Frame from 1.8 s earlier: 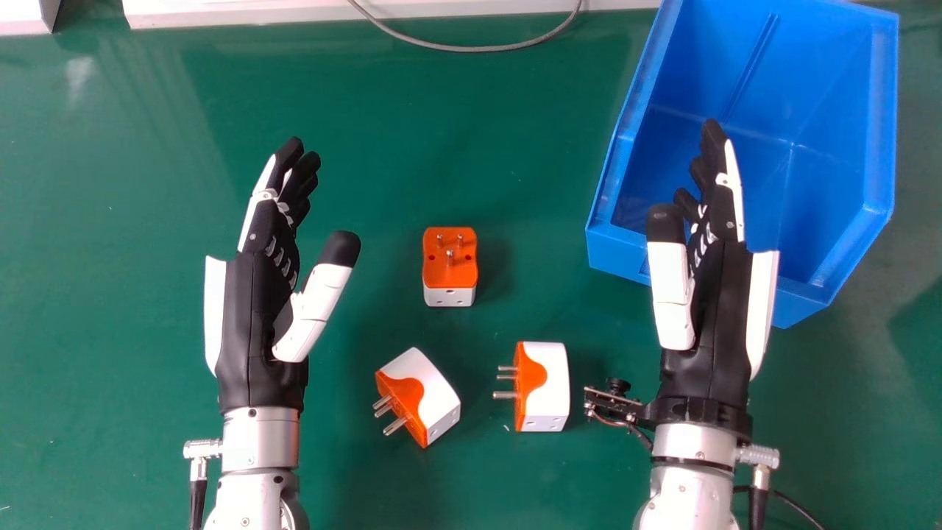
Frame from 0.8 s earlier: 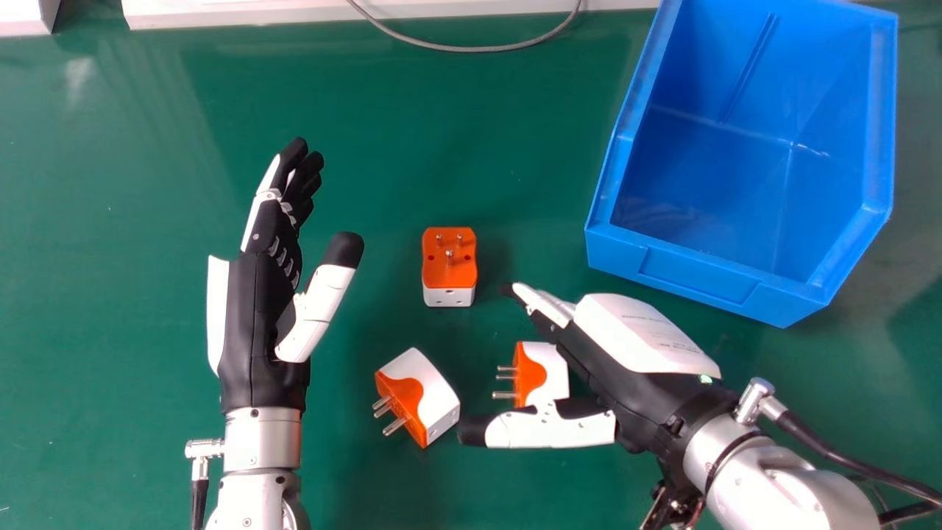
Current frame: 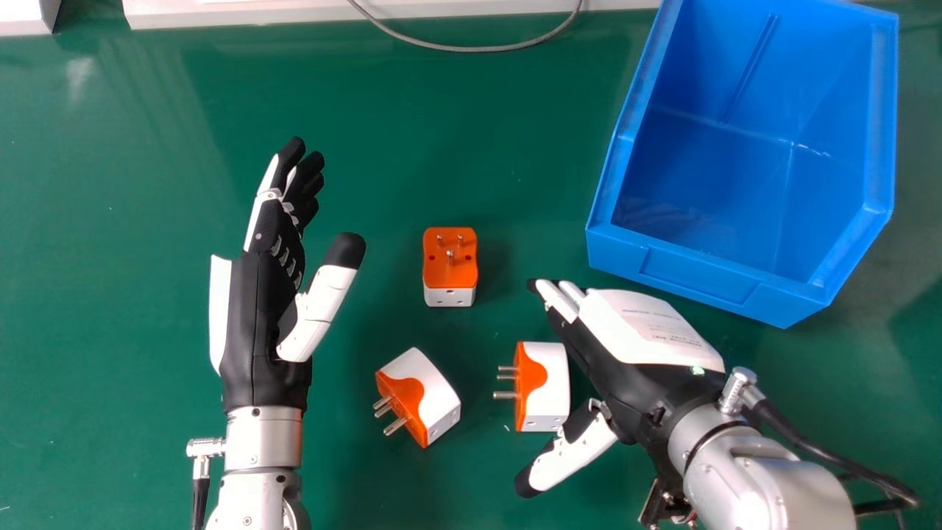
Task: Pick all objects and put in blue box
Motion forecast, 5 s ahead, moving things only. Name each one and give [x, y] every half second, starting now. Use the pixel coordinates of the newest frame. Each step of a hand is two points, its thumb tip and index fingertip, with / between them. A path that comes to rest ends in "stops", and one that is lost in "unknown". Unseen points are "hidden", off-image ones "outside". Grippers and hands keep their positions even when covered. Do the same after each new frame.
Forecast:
orange and white plug adapter: [539, 386] [539, 386] [539, 386] [539, 383] [540, 378] [540, 378] [540, 378] [540, 377] [539, 376] [535, 378] [527, 360]
right robot hand: [521, 487]/[530, 284] [524, 496]/[513, 301] [512, 474]/[494, 300] [507, 450]/[493, 292] [508, 439]/[498, 294] [509, 439]/[499, 304] [515, 435]/[503, 318] [519, 431]/[509, 325] [523, 427]/[515, 329] [517, 430]/[515, 333] [504, 414]/[511, 315]

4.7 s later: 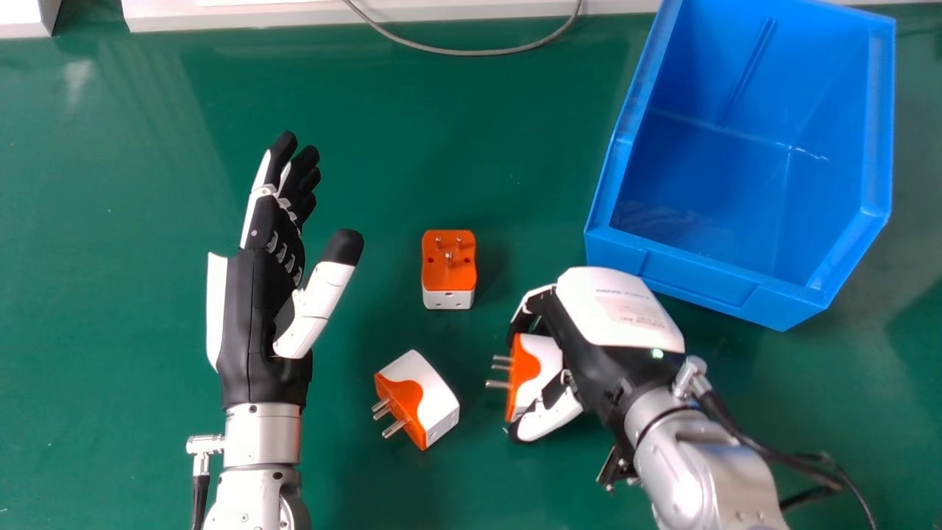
orange and white plug adapter: [533, 380] [523, 347] [531, 312] [540, 276] [549, 240] [626, 214] [703, 188] [791, 132] [798, 100] [776, 106] [772, 122]
left robot hand: [349, 237]/[289, 137] [349, 236]/[289, 137] [350, 236]/[290, 137] [352, 236]/[292, 137] [353, 236]/[294, 137] [355, 234]/[295, 136] [356, 233]/[296, 136] [356, 232]/[296, 135] [359, 228]/[300, 133] [361, 225]/[303, 129] [361, 221]/[302, 126]
right robot hand: [512, 433]/[512, 334] [499, 402]/[511, 302] [499, 364]/[525, 263] [500, 325]/[539, 224] [500, 287]/[553, 185] [569, 257]/[638, 160] [638, 227]/[723, 135] [722, 171]/[813, 78] [742, 146]/[808, 46] [735, 155]/[776, 54] [738, 172]/[768, 73]

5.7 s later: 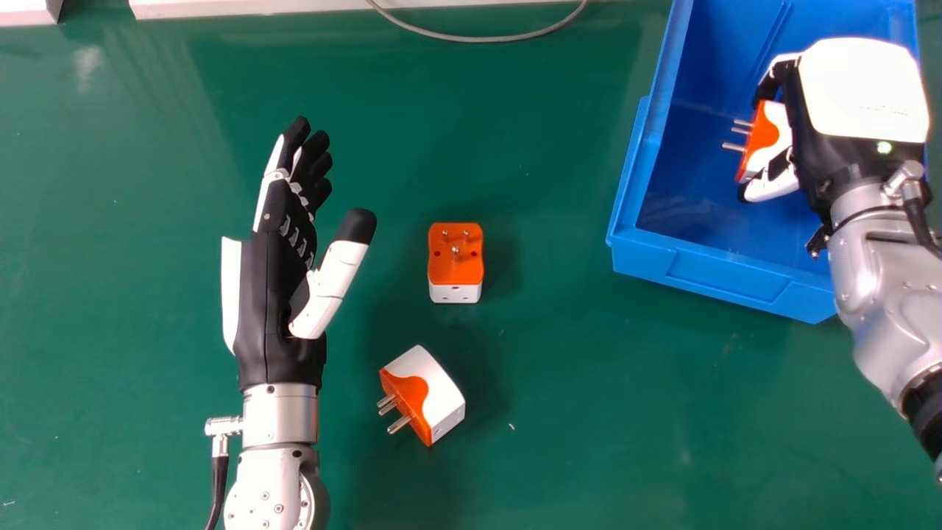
orange and white plug adapter: [767, 146] [763, 170] [758, 181] stops
right robot hand: [743, 194]/[758, 99] [734, 210]/[769, 61] [709, 163]/[809, 12] [620, 174]/[761, 14] [491, 247]/[642, 39] [415, 294]/[553, 65] [420, 303]/[508, 96] [424, 313]/[464, 127] [425, 323]/[443, 154] [442, 326]/[434, 163] [452, 326]/[423, 181]

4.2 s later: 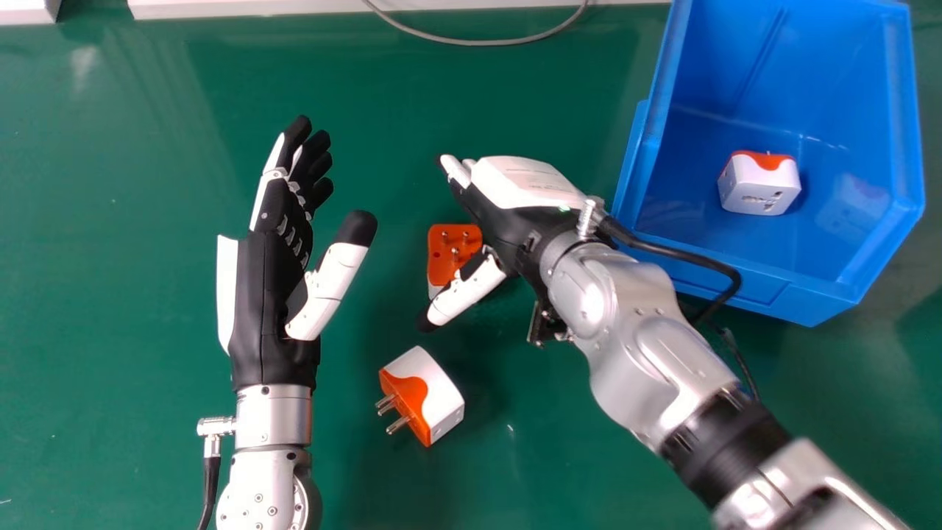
orange and white plug adapter: [450, 266] [450, 266] [450, 266] [452, 266] [453, 266] [459, 271] [462, 268] [497, 197] [517, 124] [601, 89] [684, 78]
right robot hand: [425, 324]/[442, 160] [453, 327]/[430, 165] [450, 325]/[418, 191] [444, 325]/[413, 208] [437, 324]/[408, 224] [437, 322]/[418, 237] [431, 318]/[422, 230] [450, 250]/[473, 152] [455, 171]/[511, 60] [527, 119]/[616, 24] [603, 96]/[706, 14]

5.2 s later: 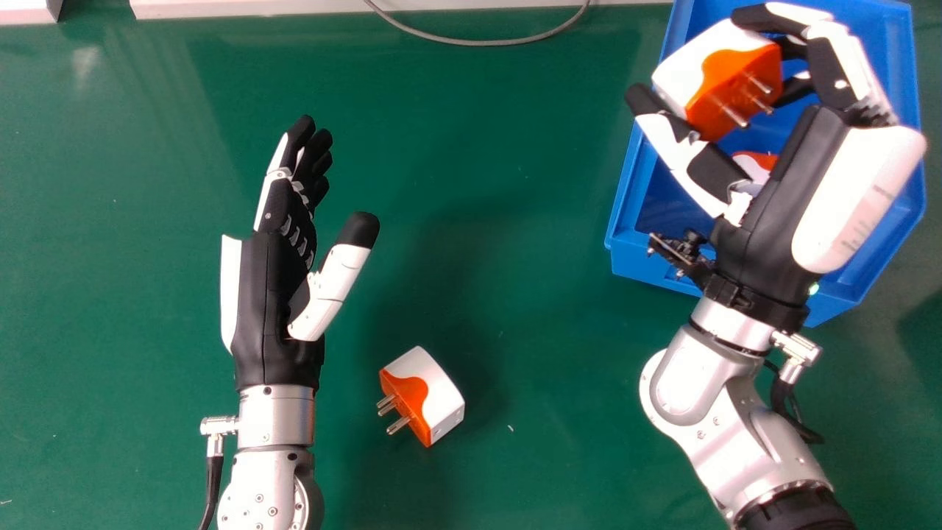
orange and white plug adapter: [758, 183] [758, 183] [758, 183] [758, 183] [758, 183] hidden hidden [764, 181] [761, 179] [745, 182] [727, 188]
orange and white plug adapter: [717, 79] [755, 93] [793, 107] [764, 127] [751, 155] [738, 172] [728, 190] [719, 203] [687, 181] hidden hidden
blue plastic bin: [770, 150] [770, 150] [770, 150] [770, 150] [770, 150] [770, 150] [770, 150] [770, 150] [767, 150] [748, 149] [724, 148]
right robot hand: [634, 94]/[737, 18] [677, 107]/[772, 33] [720, 121]/[807, 49] [699, 150]/[767, 72] [693, 183]/[743, 107] [683, 201]/[726, 126] [678, 216]/[717, 136] [686, 214]/[746, 98] [657, 187]/[790, 24] [586, 225]/[710, 41] [494, 306]/[564, 105]

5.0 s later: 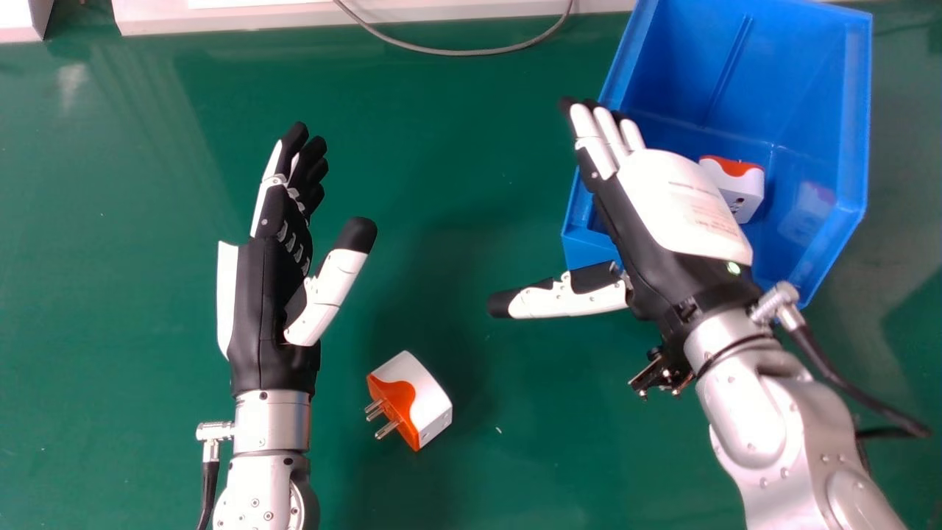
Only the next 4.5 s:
orange and white plug adapter: [727, 188] hidden hidden hidden hidden [701, 155] stops
blue plastic bin: [726, 149] [715, 140] [713, 129] stops
right robot hand: [495, 305]/[567, 105] [501, 294]/[587, 96] [516, 254]/[666, 68] [503, 232]/[695, 21] [451, 301]/[585, 32] [391, 425]/[415, 93] [409, 442]/[401, 158] [456, 479]/[437, 249] [441, 490]/[393, 293] [421, 500]/[343, 334]

